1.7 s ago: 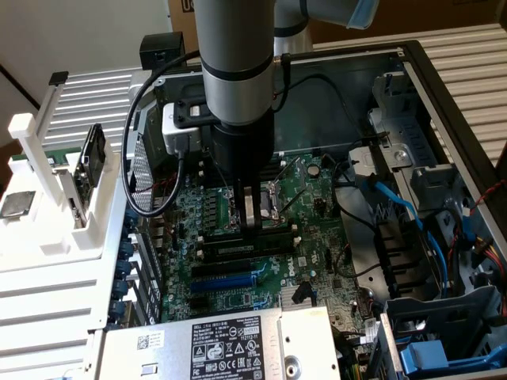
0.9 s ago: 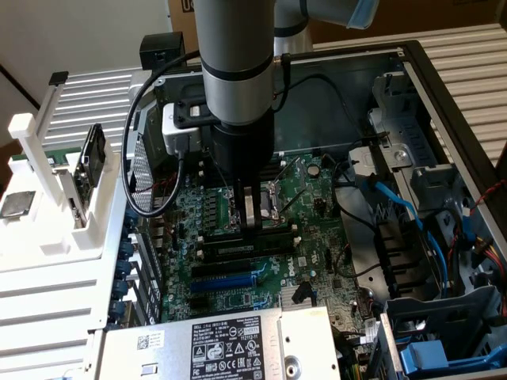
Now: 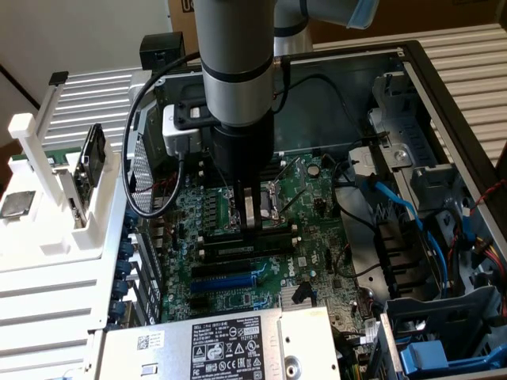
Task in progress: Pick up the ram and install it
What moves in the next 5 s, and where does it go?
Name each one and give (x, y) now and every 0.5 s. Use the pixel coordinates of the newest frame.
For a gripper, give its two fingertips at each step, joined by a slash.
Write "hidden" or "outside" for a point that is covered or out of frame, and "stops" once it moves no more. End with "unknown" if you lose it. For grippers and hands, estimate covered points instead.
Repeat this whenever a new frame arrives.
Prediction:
black robot gripper: (250, 240)/(249, 237) (250, 240)/(249, 237) (250, 240)/(249, 237) (250, 240)/(249, 237) (249, 236)/(249, 233) (249, 231)/(248, 229) (248, 227)/(248, 225) (248, 223)/(248, 220) stops

